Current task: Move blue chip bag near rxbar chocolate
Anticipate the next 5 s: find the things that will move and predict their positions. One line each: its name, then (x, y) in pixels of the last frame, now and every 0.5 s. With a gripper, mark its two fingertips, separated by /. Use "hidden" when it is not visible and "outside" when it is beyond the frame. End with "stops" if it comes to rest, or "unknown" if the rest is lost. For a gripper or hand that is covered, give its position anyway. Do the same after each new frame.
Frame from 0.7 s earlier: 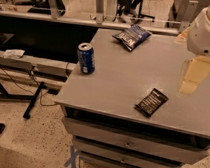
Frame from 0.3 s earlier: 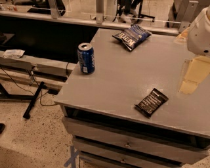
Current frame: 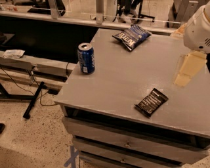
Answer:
blue chip bag: (133, 37) (133, 37) (133, 37) (133, 37) (133, 37) (132, 37) (132, 37) (133, 36) (136, 32) (141, 27) (148, 25)
robot gripper with yellow fingers: (178, 87)/(171, 36) (164, 71)/(164, 25) (156, 54)/(162, 13) (152, 52)/(162, 13) (142, 47)/(155, 17) (133, 43)/(146, 23) (130, 42)/(141, 26) (130, 40)/(138, 29) (135, 35)/(139, 29) (140, 29)/(143, 26) (148, 26)/(151, 24)

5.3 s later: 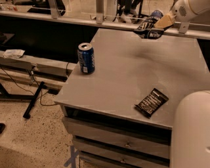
blue chip bag: (153, 26) (151, 29) (156, 36) (162, 44) (164, 55) (166, 66) (166, 72) (168, 74) (177, 75) (183, 73) (183, 73)
robot gripper with yellow fingers: (154, 26)/(157, 25) (153, 29)/(156, 27) (157, 35)/(160, 33) (162, 43)/(165, 41) (164, 54)/(167, 53) (165, 65)/(169, 64) (165, 72)/(170, 71) (166, 77)/(171, 74) (161, 77)/(188, 75) (163, 67)/(203, 71) (176, 55)/(209, 63)

